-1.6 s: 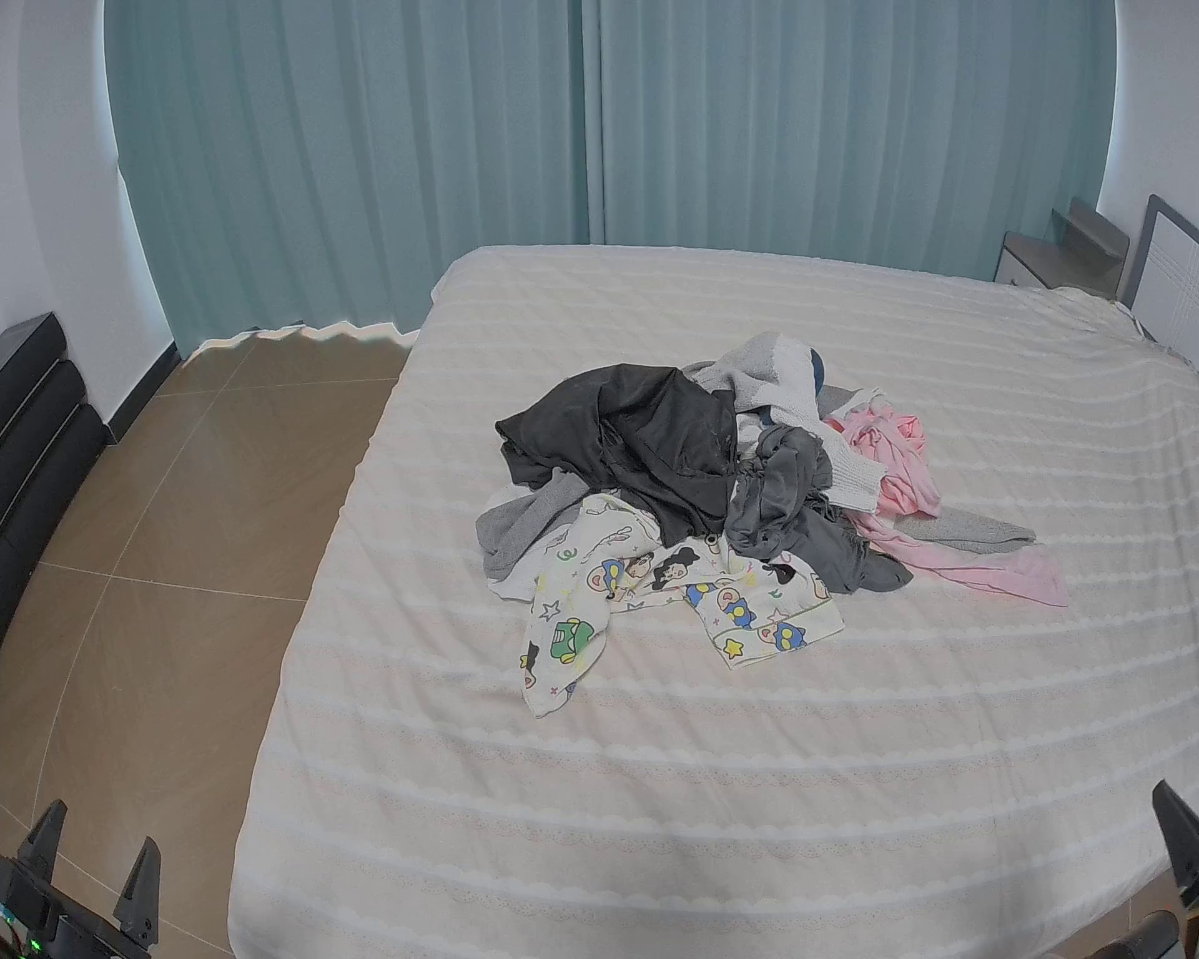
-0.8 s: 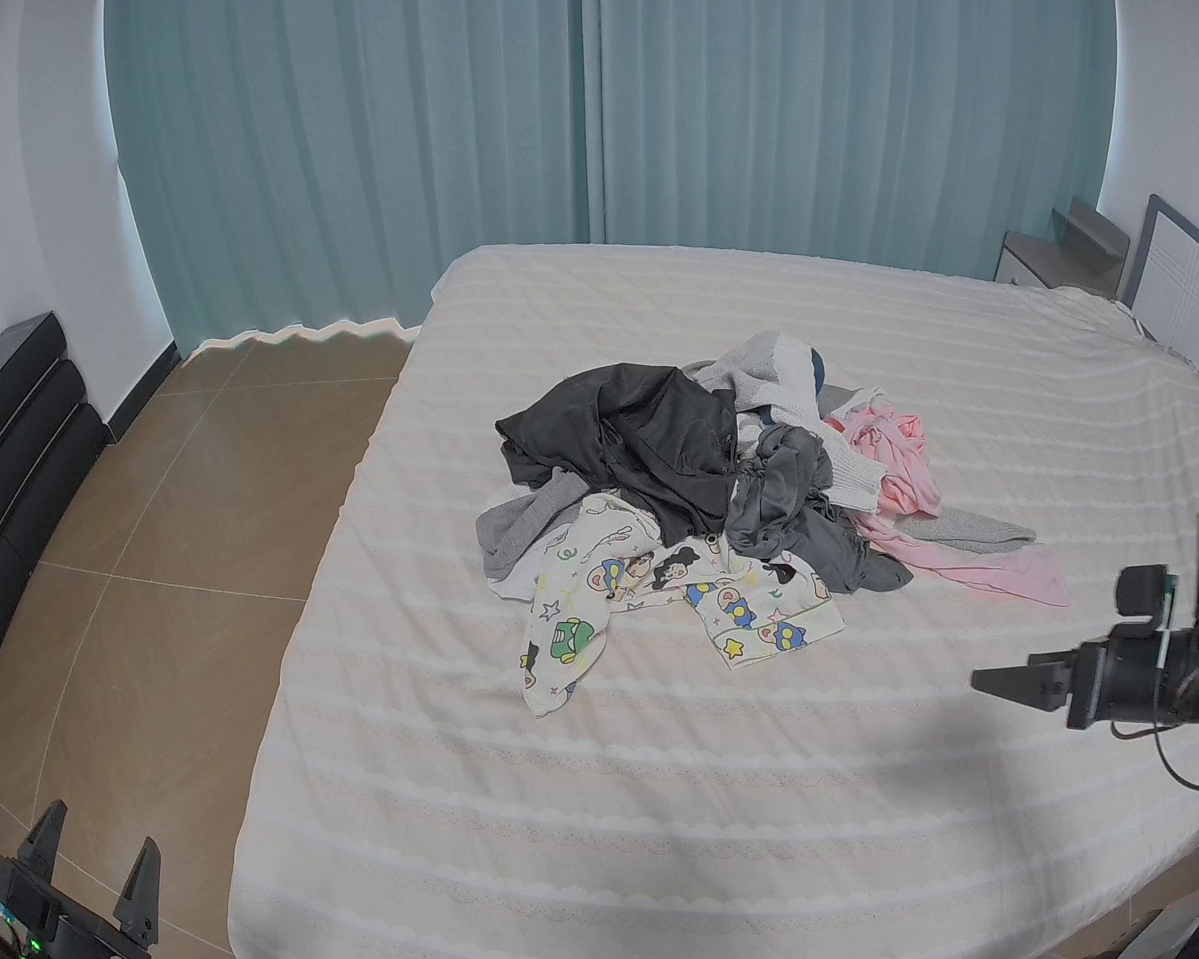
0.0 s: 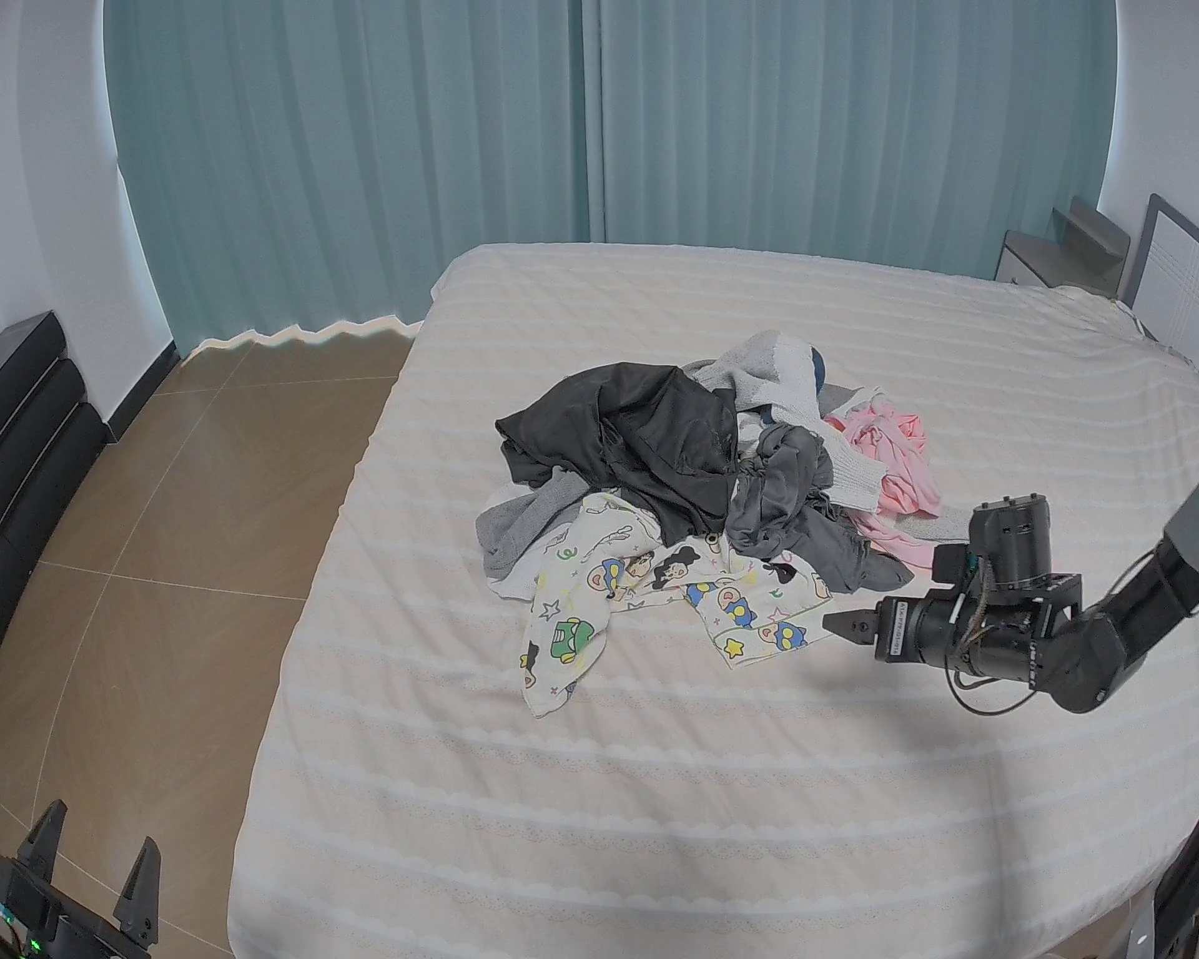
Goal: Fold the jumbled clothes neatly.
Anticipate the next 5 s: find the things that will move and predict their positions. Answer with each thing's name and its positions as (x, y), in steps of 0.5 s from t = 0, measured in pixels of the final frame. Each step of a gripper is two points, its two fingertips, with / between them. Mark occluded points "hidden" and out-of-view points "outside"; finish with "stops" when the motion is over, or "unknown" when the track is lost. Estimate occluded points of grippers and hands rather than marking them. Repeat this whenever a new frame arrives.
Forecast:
white cartoon-print pajama shirt: (667, 584) (667, 584) (667, 584) (667, 584) (668, 586) (673, 593) (684, 610) (706, 623) (729, 625) (743, 611) (776, 583)
dark gray garment: (800, 513) (800, 513) (800, 513) (800, 513) (800, 514) (807, 524) (834, 559) (869, 587) (875, 597) (875, 601) hidden
robot's left gripper: (63, 809)/(147, 847) (63, 809)/(147, 847) (63, 809)/(147, 847) (63, 809)/(148, 847) (63, 809)/(148, 847) (63, 809)/(147, 847) (63, 809)/(147, 847) (63, 809)/(148, 847) (42, 773)/(128, 832) (141, 732)/(223, 834) (323, 708)/(394, 795)
robot's right gripper: (825, 608)/(900, 612) (793, 585)/(867, 585) (768, 591)/(841, 590) (756, 587)/(824, 586) (782, 600)/(786, 600) (794, 646)/(798, 646) (831, 684)/(835, 683) (893, 651)/(897, 649) (939, 598)/(942, 596) (918, 512)/(921, 510) (908, 385)/(911, 385)

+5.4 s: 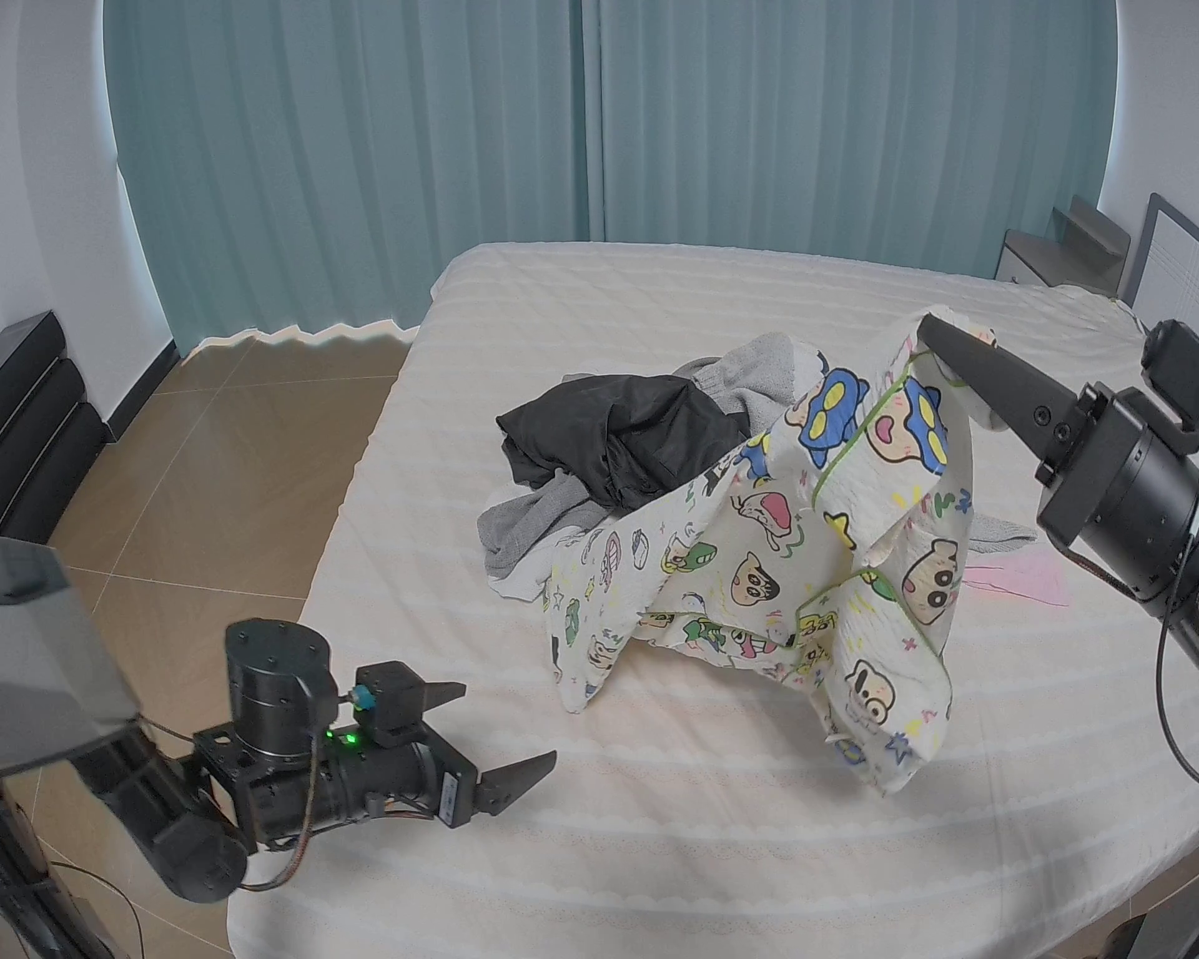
white cartoon-print pajama shirt: (802, 560) (809, 554) (813, 551) (816, 551) (820, 551) (822, 570) (824, 595) (756, 531) (670, 445) (616, 413) (625, 441)
robot's left gripper: (458, 687)/(544, 751) (549, 747)/(637, 796) (592, 686)/(682, 722) (584, 637)/(673, 659) (581, 619)/(666, 638) (591, 634)/(595, 634) (482, 574)/(486, 574) (322, 379)/(326, 378) (162, 187)/(166, 184) (101, 158)/(104, 155) (114, 190)/(117, 187)
robot's right gripper: (944, 301)/(946, 302) (958, 279)/(960, 281) (960, 276)/(962, 278) (964, 273)/(966, 275) (974, 275)/(976, 277) (989, 297)/(990, 298) (1022, 358)/(1024, 359) (1094, 356)/(1095, 357) (1192, 226)/(1192, 229) outside outside

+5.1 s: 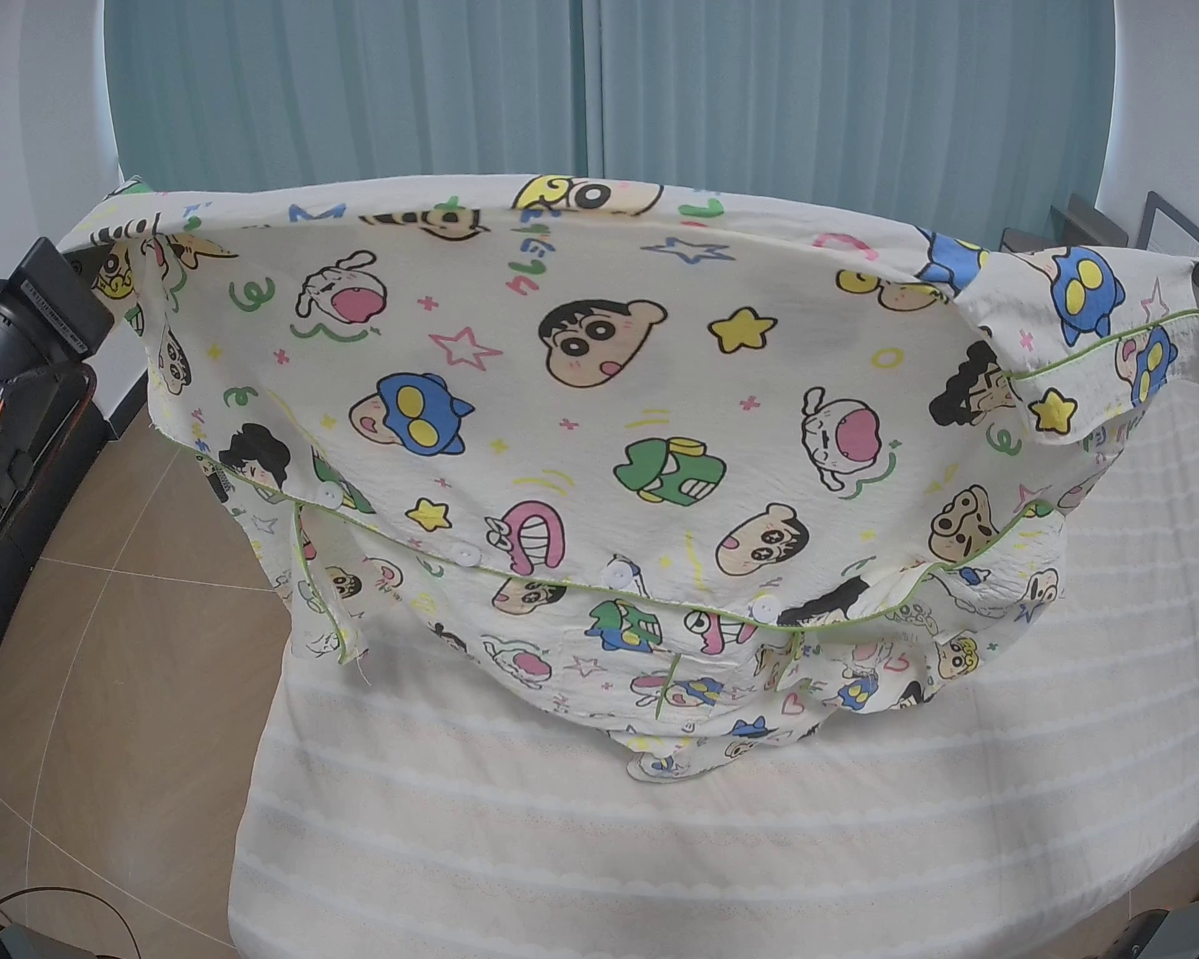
white cartoon-print pajama shirt: (628, 446) (628, 427) (624, 459) (627, 471) (630, 470) (633, 468) (633, 471) (633, 475) (637, 478) (643, 483) (648, 487)

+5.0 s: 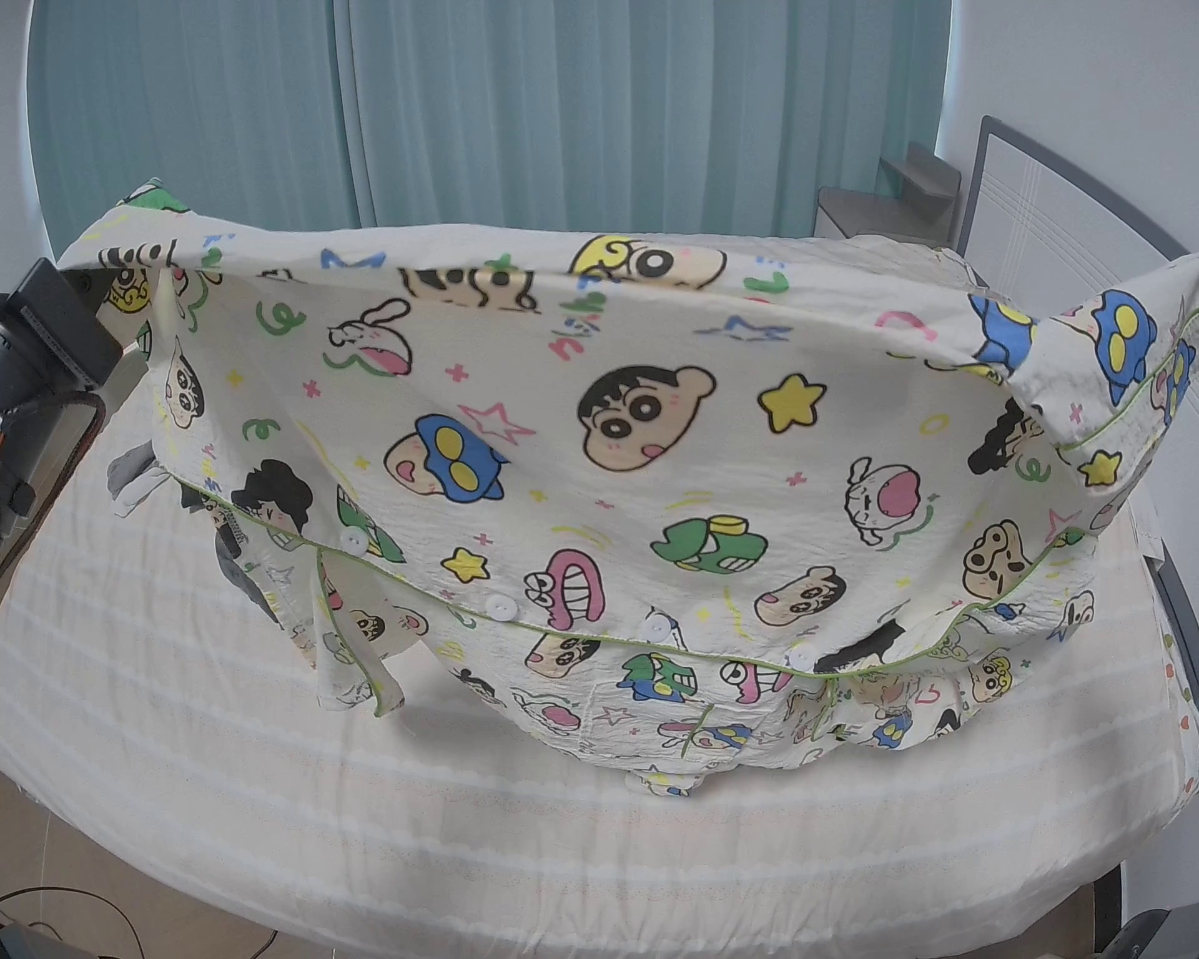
white cartoon-print pajama shirt: (648, 487) (650, 461) (667, 483) (677, 520) (698, 654) (708, 716) (708, 682) (716, 652) (706, 669) (697, 686) (689, 700)
dark gray garment: (279, 538) (287, 519) hidden hidden (303, 468) (303, 468) (296, 479) (273, 523) (268, 534) (263, 546) (260, 551)
robot's left gripper: (131, 192)/(135, 189) (133, 193)/(136, 190) (127, 196)/(130, 193) (116, 218)/(119, 216) (189, 463)/(192, 464) (274, 533)/(277, 533) (326, 474)/(331, 474) (383, 429)/(388, 428) (449, 468)/(453, 467) (461, 495)/(464, 495) (439, 509)/(507, 500)
robot's right gripper: outside outside outside outside outside (1182, 423)/(1182, 424) (1116, 370)/(1118, 372) (1050, 316)/(1052, 318) (974, 357)/(977, 359) (927, 403)/(930, 404) (870, 440)/(914, 451)

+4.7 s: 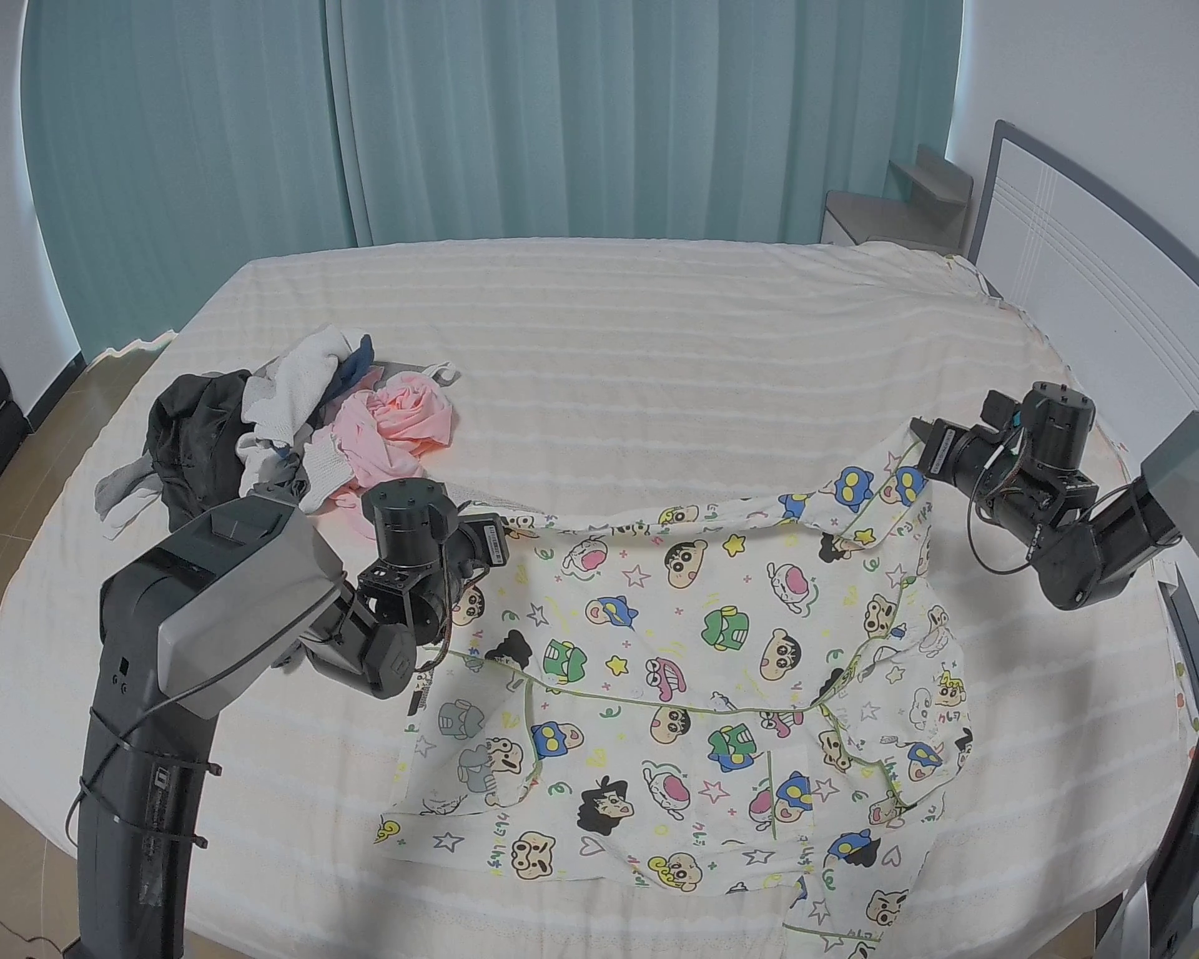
robot's left gripper: (465, 503)/(468, 502) (431, 502)/(508, 490) (410, 480)/(484, 461) (381, 493)/(454, 466) (361, 560)/(428, 512) (350, 558)/(404, 497) (341, 550)/(394, 487) (333, 548)/(384, 484) (325, 548)/(375, 484) (323, 549)/(374, 485) (326, 569)/(382, 513)
robot's right gripper: (914, 413)/(917, 414) (854, 460)/(916, 471) (870, 480)/(929, 498) (832, 486)/(888, 515) (791, 521)/(853, 549) (770, 554)/(837, 579) (792, 542)/(857, 570) (772, 513)/(836, 543) (776, 421)/(781, 425) (791, 436)/(794, 438) (838, 537)/(841, 538)

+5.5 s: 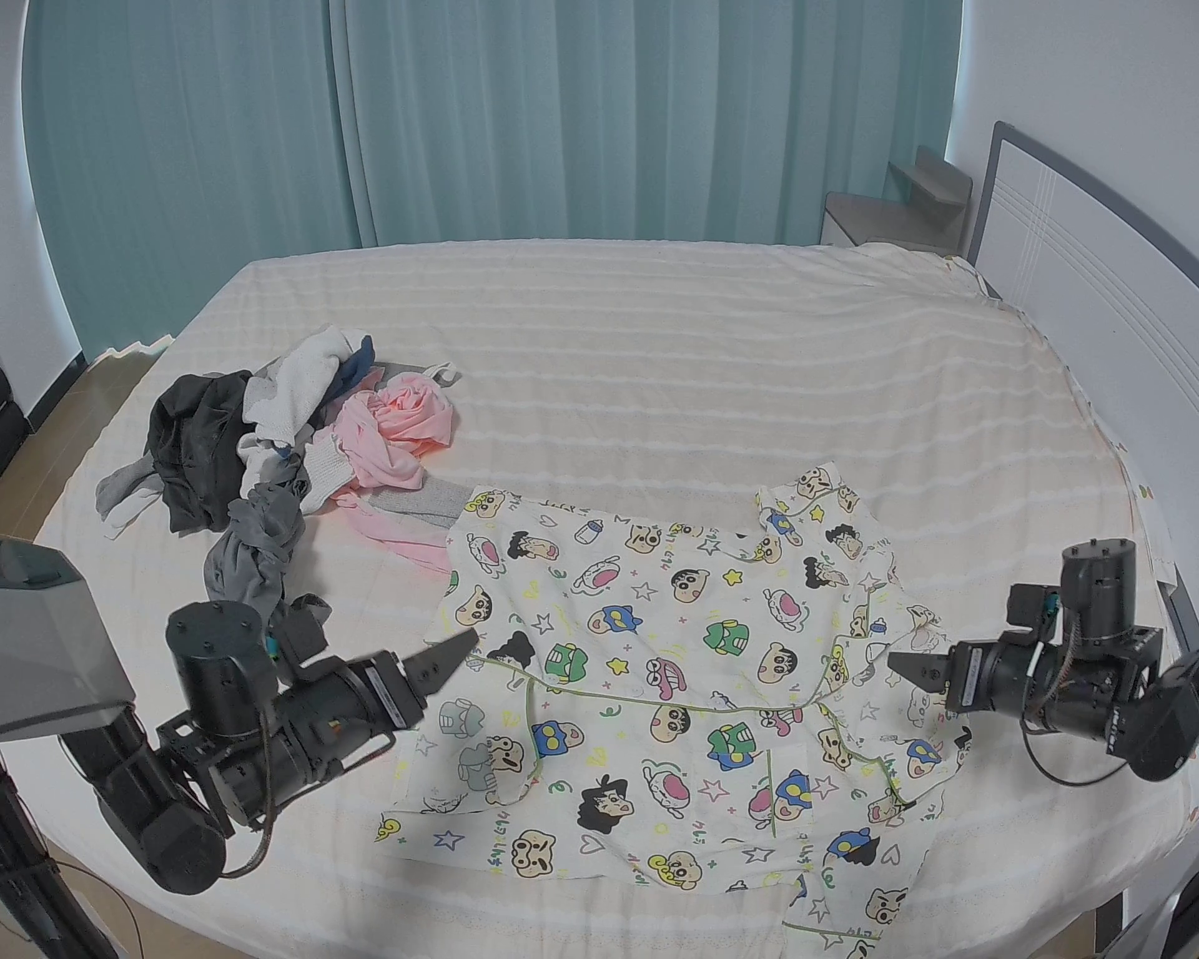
robot's left gripper: (391, 654)/(464, 630) (450, 757)/(541, 768) (479, 720)/(574, 743) (478, 728)/(572, 754) (471, 727)/(563, 755) (432, 718)/(518, 761) (363, 682)/(444, 731) (307, 628)/(390, 670) (377, 656)/(466, 691) (386, 712)/(470, 755) (329, 652)/(409, 691)
robot's right gripper: (892, 645)/(966, 644) (936, 705)/(1006, 688) (944, 758)/(1009, 725) (945, 759)/(1008, 730) (945, 759)/(1006, 731) (948, 777)/(1009, 746) (957, 778)/(1017, 746) (958, 777)/(1014, 748) (958, 778)/(1015, 749) (964, 793)/(1020, 762) (967, 795)/(1021, 762)

